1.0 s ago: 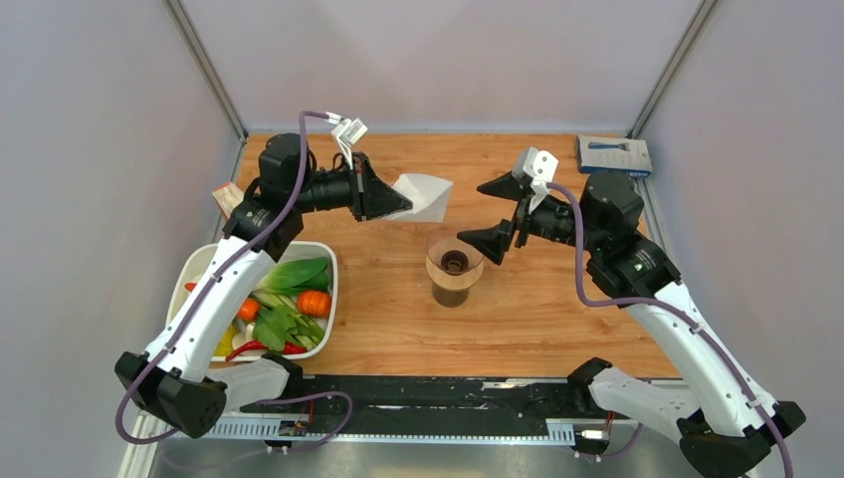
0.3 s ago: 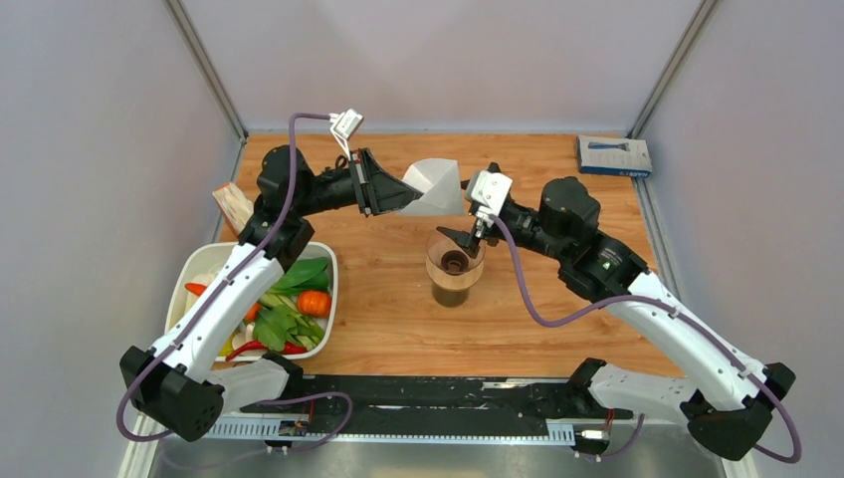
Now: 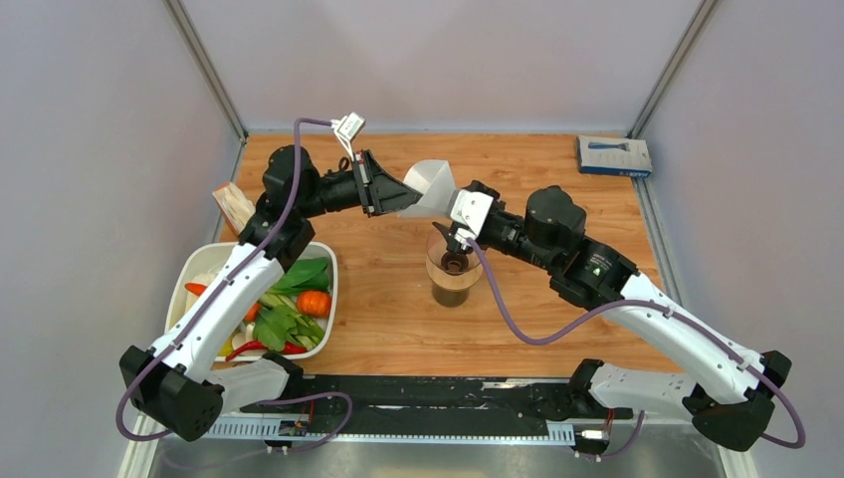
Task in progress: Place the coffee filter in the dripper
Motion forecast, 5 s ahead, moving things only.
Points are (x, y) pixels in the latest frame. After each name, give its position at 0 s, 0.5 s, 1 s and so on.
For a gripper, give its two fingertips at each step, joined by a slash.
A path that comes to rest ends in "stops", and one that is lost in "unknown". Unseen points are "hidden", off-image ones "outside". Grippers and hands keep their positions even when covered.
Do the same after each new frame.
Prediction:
white paper coffee filter: (427, 189) (425, 198) (427, 193) (445, 221) (456, 242) stops
robot's left gripper: (426, 197)/(426, 197) (426, 198)/(426, 198) (423, 196)/(423, 196) (439, 226)/(439, 226) (435, 233)/(450, 241) (421, 214)/(424, 217) (438, 236)/(438, 236) (439, 245)/(439, 245) (437, 247)/(438, 248) (433, 237)/(442, 245) (374, 174)/(388, 184)
robot's right gripper: (435, 220)/(447, 190) (440, 218)/(449, 194) (454, 246)/(471, 195) (497, 217)/(534, 186) (488, 227)/(521, 198) (480, 233)/(493, 216) (472, 247)/(478, 237) (469, 251)/(474, 242) (469, 253)/(474, 245) (464, 237)/(471, 220) (497, 199)/(529, 167)

